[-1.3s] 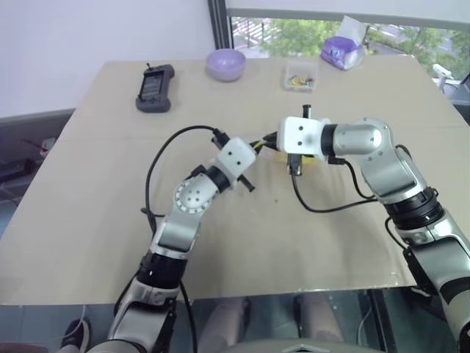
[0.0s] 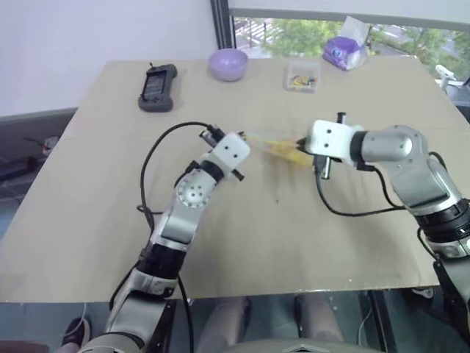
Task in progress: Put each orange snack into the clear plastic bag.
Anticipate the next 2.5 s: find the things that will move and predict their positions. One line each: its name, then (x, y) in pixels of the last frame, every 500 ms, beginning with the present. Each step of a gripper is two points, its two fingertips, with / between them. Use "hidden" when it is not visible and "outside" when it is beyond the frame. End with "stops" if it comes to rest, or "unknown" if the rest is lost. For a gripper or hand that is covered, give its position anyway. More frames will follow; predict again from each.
clear plastic bag with yellow zipper: (279, 147) (270, 138) (278, 147) (289, 172) (289, 193) (285, 197)
round orange snack: (289, 152) (275, 144) (277, 150) (288, 171) (295, 189) (295, 190)
left gripper: (243, 134)/(245, 137) (233, 120)/(235, 122) (251, 141)/(253, 145) (265, 175)/(266, 182) (248, 186)/(254, 204) (217, 185)/(234, 215)
right gripper: (296, 143)/(297, 147) (321, 127)/(321, 130) (325, 130)/(325, 133) (325, 146)/(324, 149) (335, 157)/(335, 160) (352, 181)/(352, 184)

